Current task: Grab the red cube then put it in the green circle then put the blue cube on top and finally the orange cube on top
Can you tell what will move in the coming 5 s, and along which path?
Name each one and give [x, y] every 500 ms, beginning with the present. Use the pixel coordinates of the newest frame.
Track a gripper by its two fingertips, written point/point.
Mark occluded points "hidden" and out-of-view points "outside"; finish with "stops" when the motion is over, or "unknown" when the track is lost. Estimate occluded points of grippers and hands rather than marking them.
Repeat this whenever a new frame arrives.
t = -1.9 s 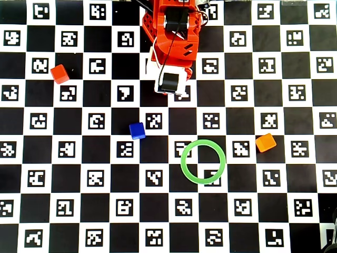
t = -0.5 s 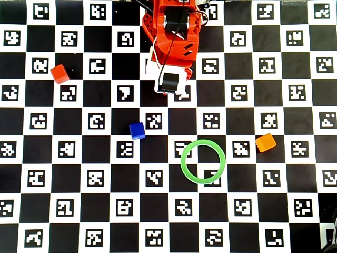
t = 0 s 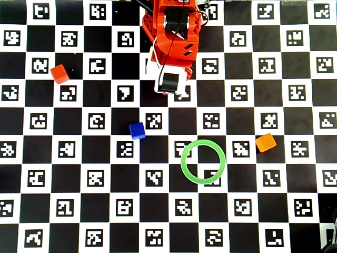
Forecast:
red robot gripper: [168, 92]/[165, 93] [168, 92]/[165, 93] [168, 92]/[165, 94] [169, 88]/[170, 91] [161, 87]/[159, 95] [121, 78]/[112, 93] [73, 68]/[56, 88] [59, 61]/[32, 79] [59, 61]/[33, 75] [62, 65]/[36, 78] [64, 69]/[38, 82]

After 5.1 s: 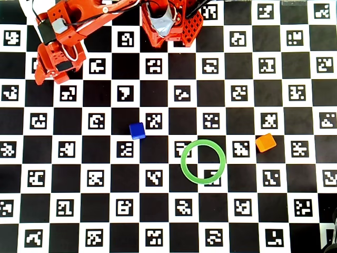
red cube: [60, 74] [60, 74] [60, 74] [60, 74] [66, 77] [76, 79] hidden hidden hidden hidden hidden
red robot gripper: [65, 70]/[39, 83] [65, 70]/[36, 83] [66, 71]/[52, 77] [66, 71]/[54, 77] [72, 73]/[60, 80] [94, 81]/[85, 92] [131, 102]/[127, 117] [172, 126]/[172, 141] [199, 143]/[201, 158] [205, 154]/[207, 169] [207, 157]/[210, 171]

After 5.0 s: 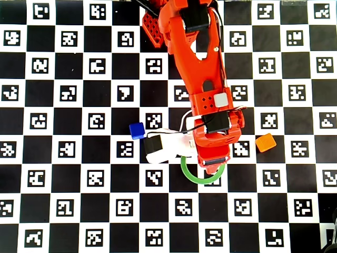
red robot gripper: [207, 157]/[210, 171] [208, 156]/[211, 171] [207, 155]/[210, 170] [206, 154]/[209, 169] [204, 153]/[207, 170] [204, 153]/[207, 175] [203, 151]/[207, 181] [202, 145]/[206, 177] [188, 129]/[188, 161] [173, 126]/[173, 158] [157, 124]/[159, 155]

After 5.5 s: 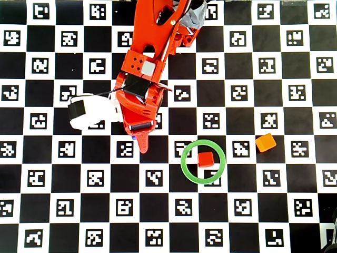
red robot gripper: [142, 121]/[144, 152] [140, 120]/[142, 153] [138, 120]/[140, 153] [138, 121]/[140, 156] [139, 122]/[142, 156] [139, 122]/[143, 148] [139, 122]/[142, 139] [140, 121]/[142, 137] [140, 118]/[143, 133] [140, 114]/[143, 130] [154, 111]/[157, 127]

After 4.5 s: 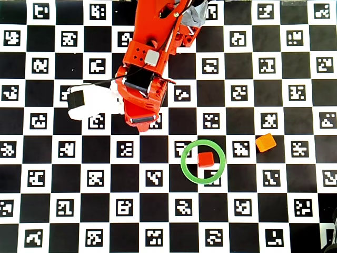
blue cube: hidden hidden hidden hidden [205, 150] [208, 157] stops
red robot gripper: [140, 114]/[143, 130] [154, 111]/[157, 127] [176, 121]/[179, 137] [198, 131]/[201, 147] [205, 142]/[209, 158] [209, 150]/[213, 166] [210, 151]/[213, 168] [209, 151]/[213, 168] [209, 151]/[212, 170] [209, 151]/[213, 174] [210, 150]/[216, 180]

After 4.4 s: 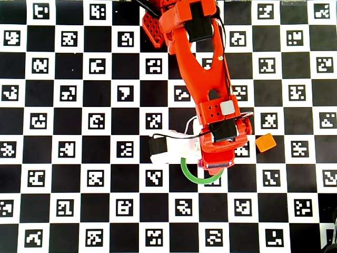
red robot gripper: [209, 151]/[213, 173] [210, 150]/[215, 179] [211, 150]/[218, 185] [219, 145]/[229, 183] [240, 134]/[254, 168] [260, 123]/[278, 153] [278, 122]/[301, 149] [281, 130]/[308, 155] [269, 133]/[295, 158] [266, 134]/[289, 160] [263, 135]/[284, 163]

